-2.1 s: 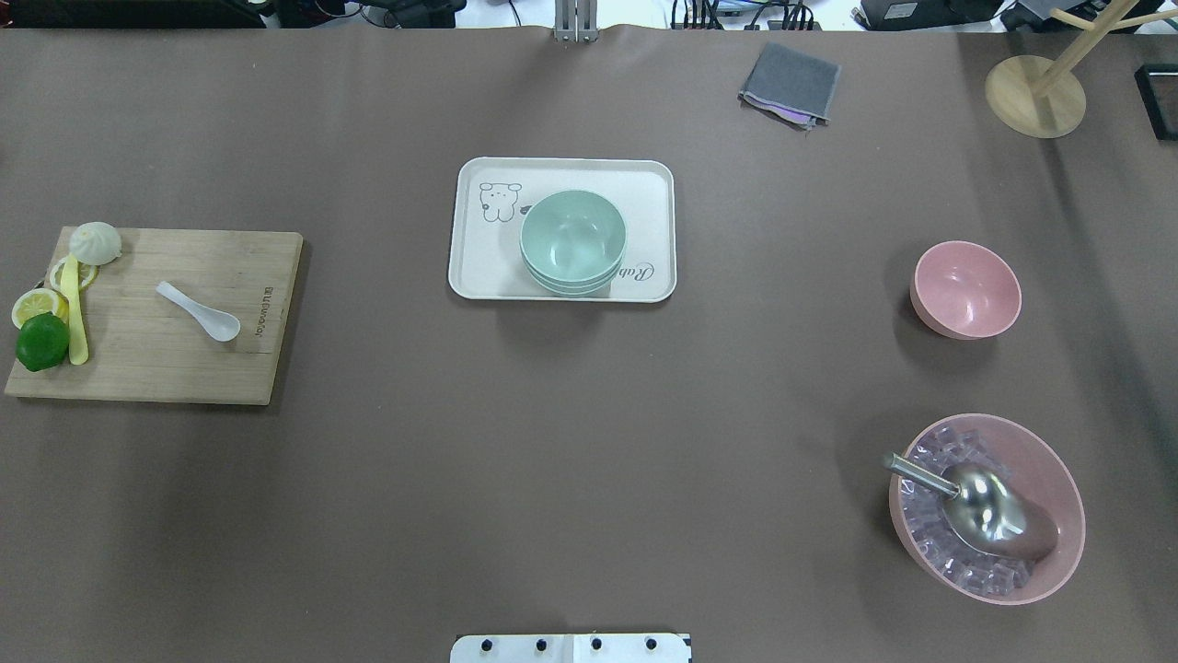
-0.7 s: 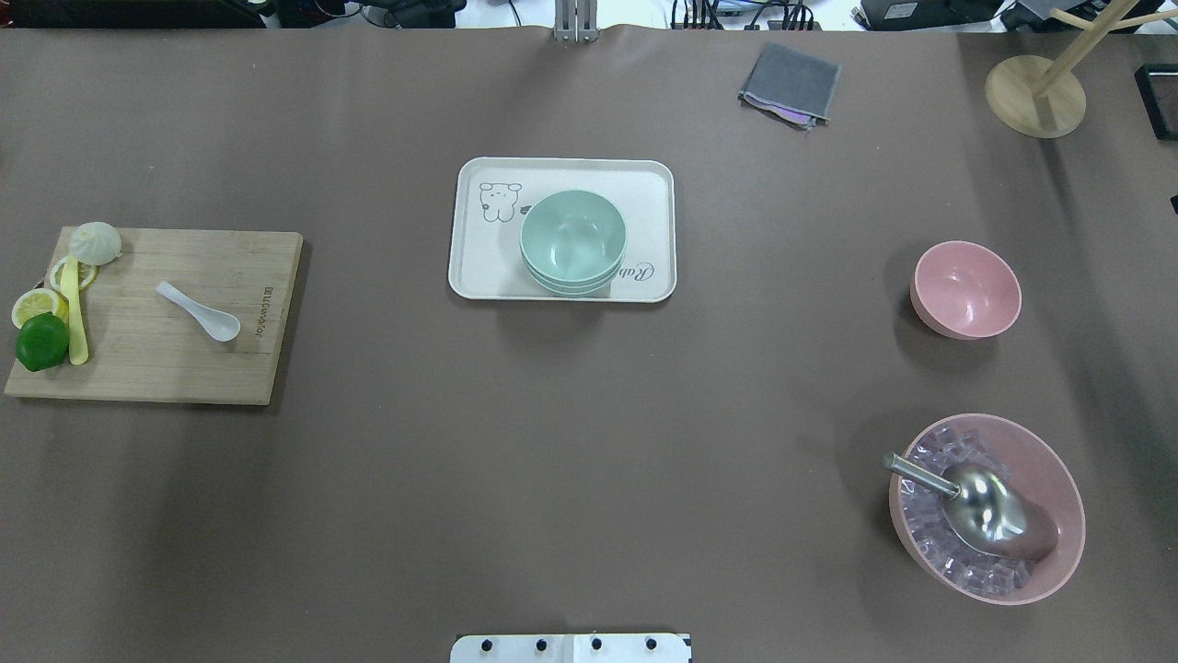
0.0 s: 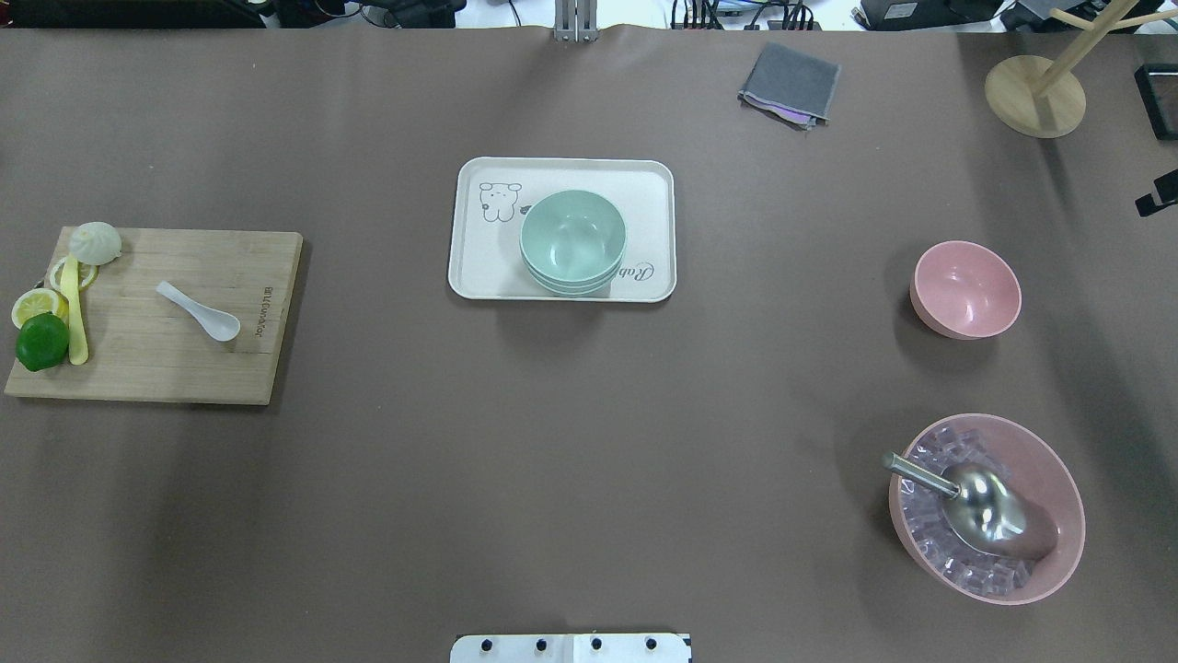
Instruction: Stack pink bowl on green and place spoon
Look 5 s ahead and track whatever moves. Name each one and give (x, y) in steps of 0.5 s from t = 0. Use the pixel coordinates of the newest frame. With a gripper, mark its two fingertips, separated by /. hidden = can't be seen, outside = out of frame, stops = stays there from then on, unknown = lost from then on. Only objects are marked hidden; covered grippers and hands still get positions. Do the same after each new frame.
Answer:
small pink bowl: (964, 289) (964, 289) (964, 289) (964, 289) (964, 289) (964, 289) (958, 288) (917, 276) (792, 206) (691, 199) (639, 210)
robot's left gripper: outside outside (11, 262)/(83, 239) (83, 270)/(152, 244) (108, 275)/(177, 249) (110, 275)/(179, 248) (110, 275)/(179, 249) (110, 278)/(178, 252) (115, 291)/(177, 267) (147, 311)/(198, 291) (163, 317)/(210, 297)
robot's right gripper: (1134, 211)/outside (1116, 231)/(1175, 220) (1090, 246)/(1150, 236) (1039, 270)/(1100, 262) (1004, 304)/(1059, 295) (989, 299)/(1035, 291) (990, 304)/(1016, 300) (961, 276)/(963, 275) (820, 215)/(823, 216) (700, 232)/(703, 233) (636, 250)/(639, 250)

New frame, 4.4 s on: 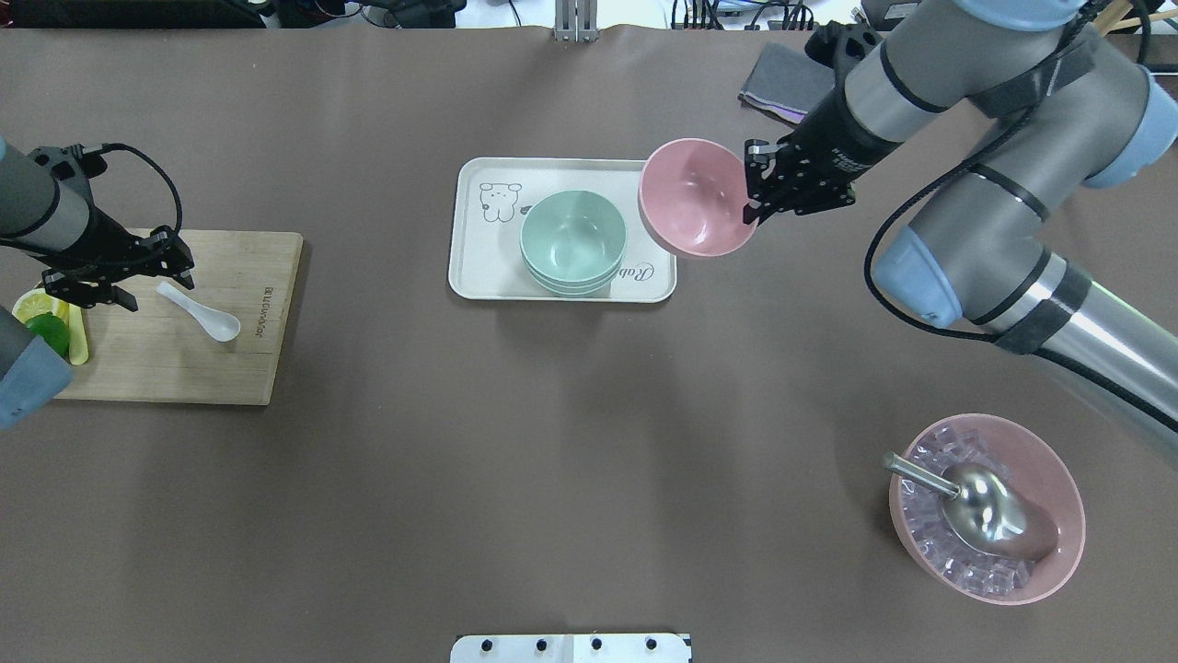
small pink bowl: (698, 197) (646, 209) (594, 221) (570, 232) stops
white ceramic spoon: (202, 315) (202, 315) (202, 315) (202, 317) (239, 304) (331, 267) (424, 230) (490, 208) (553, 228) (563, 219) (563, 219)
robot's left gripper: (143, 309)/(195, 289) (162, 317)/(210, 297) (165, 317)/(211, 297) (167, 321)/(213, 301) (194, 314)/(211, 306) (239, 293)/(250, 287) (373, 224)/(384, 217) (503, 197)/(513, 188) (514, 201)/(546, 173) (370, 235)/(440, 198) (119, 228)/(204, 229)
robot's right gripper: (714, 227)/(717, 228) (640, 250)/(643, 251) (624, 245)/(627, 246) (621, 243)/(624, 244) (610, 235)/(633, 242) (612, 211)/(680, 231) (736, 206)/(801, 223) (833, 221)/(896, 232) (851, 225)/(915, 235) (892, 209)/(956, 220) (1040, 217)/(1105, 212)

